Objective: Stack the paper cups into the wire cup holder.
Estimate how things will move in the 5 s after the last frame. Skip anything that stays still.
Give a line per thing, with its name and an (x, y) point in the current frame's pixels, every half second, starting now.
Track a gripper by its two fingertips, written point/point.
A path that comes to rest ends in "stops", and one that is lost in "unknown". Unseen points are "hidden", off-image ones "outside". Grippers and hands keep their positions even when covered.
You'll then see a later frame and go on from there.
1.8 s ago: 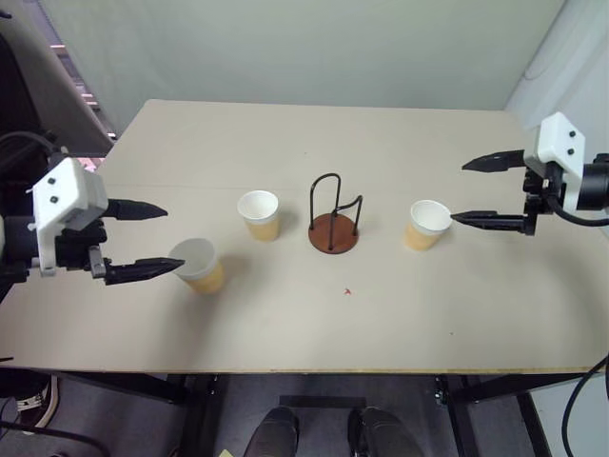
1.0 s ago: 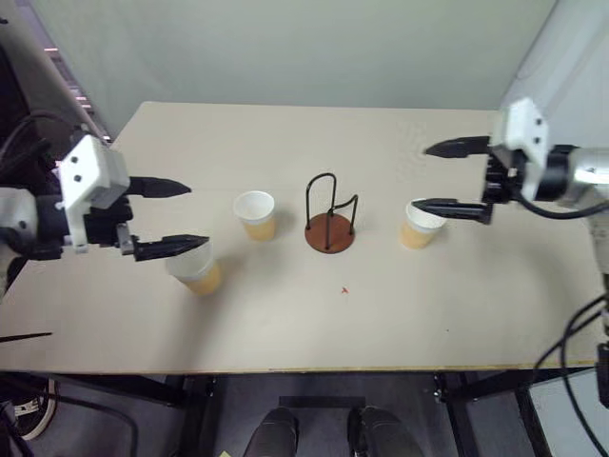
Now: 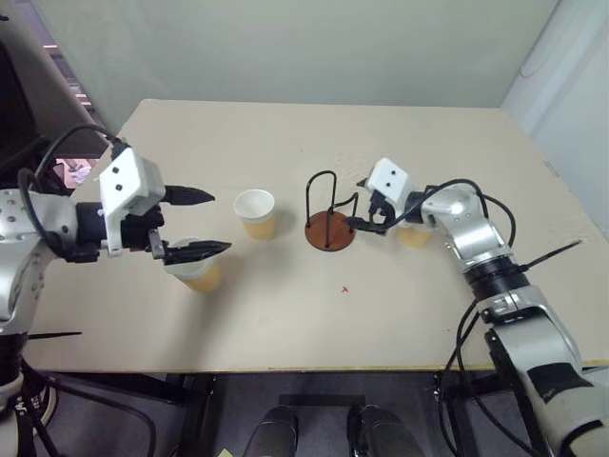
wire cup holder with wooden base: (333, 217) (336, 210) (347, 273) stops
yellow and white paper cup: (425, 225) (425, 225) (425, 225) (425, 225) (420, 222) (420, 221) (430, 194) (390, 201) (351, 242) (348, 272) (344, 272)
left gripper: (215, 199)/(232, 245) (214, 200)/(231, 247) (232, 210)/(244, 256) (250, 224)/(256, 272) (261, 221)/(267, 269) (261, 220)/(269, 268) (257, 216)/(265, 264) (226, 217)/(234, 264) (205, 224)/(213, 271) (156, 232)/(164, 279) (193, 258)/(189, 295)
right gripper: (356, 184)/(342, 220) (350, 186)/(348, 193) (364, 239)/(364, 248) (363, 239)/(363, 258) (409, 205)/(405, 241) (421, 206)/(417, 239) (429, 196)/(421, 213) (396, 207)/(386, 220) (360, 238)/(360, 255) (413, 167)/(408, 222) (411, 185)/(402, 239)

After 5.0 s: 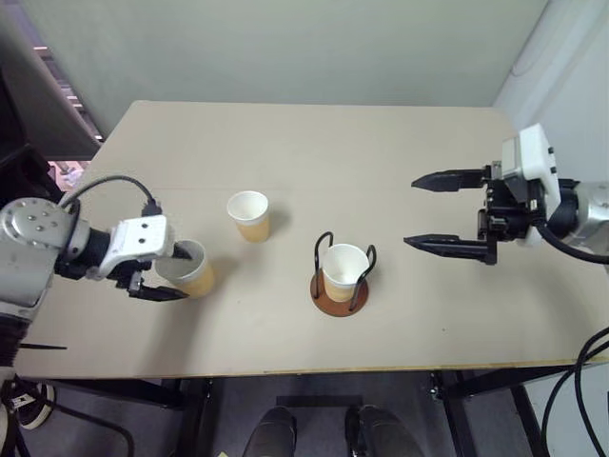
wire cup holder with wooden base: (345, 277) (345, 277) (351, 278) (357, 280) stops
yellow and white paper cup: (344, 272) (349, 272) (355, 273) (361, 275) stops
yellow and white paper cup: (187, 268) (237, 190) (323, 183) (365, 227) (363, 259) (364, 269) stops
yellow and white paper cup: (253, 215) (257, 215) (261, 215) (265, 215) (266, 215) (266, 215) (266, 215) (266, 215) (314, 214) (355, 232) (363, 249)
left gripper: (193, 258)/(189, 295) (231, 191)/(237, 211) (309, 186)/(316, 203) (352, 232)/(354, 246) (369, 221)/(358, 241) (352, 204)/(340, 228) (307, 211)/(304, 230) (263, 219)/(268, 232) (304, 217)/(310, 233) (341, 235)/(343, 254) (333, 229)/(327, 259)
right gripper: (411, 185)/(402, 239) (423, 182)/(419, 248) (431, 185)/(425, 256) (438, 190)/(424, 260) (442, 191)/(426, 260) (439, 193)/(423, 261) (432, 197)/(416, 260) (424, 201)/(410, 260) (433, 196)/(418, 262) (439, 196)/(422, 264) (441, 203)/(425, 267)

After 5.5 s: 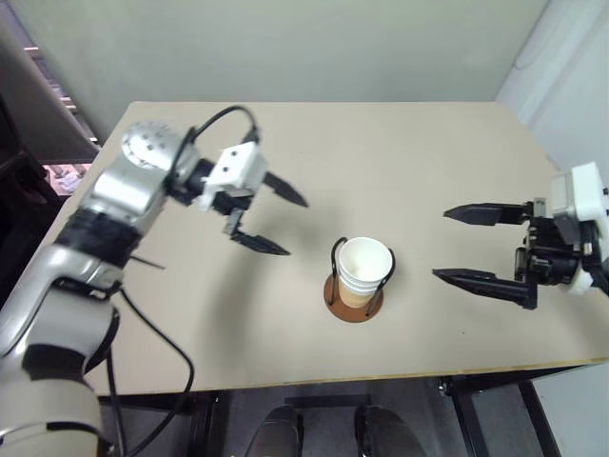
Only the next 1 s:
left gripper: (308, 207)/(291, 254) (234, 243)/(238, 281) (224, 251)/(236, 286)
right gripper: (442, 215)/(431, 271) (470, 231)/(460, 269) (466, 233)/(455, 267)

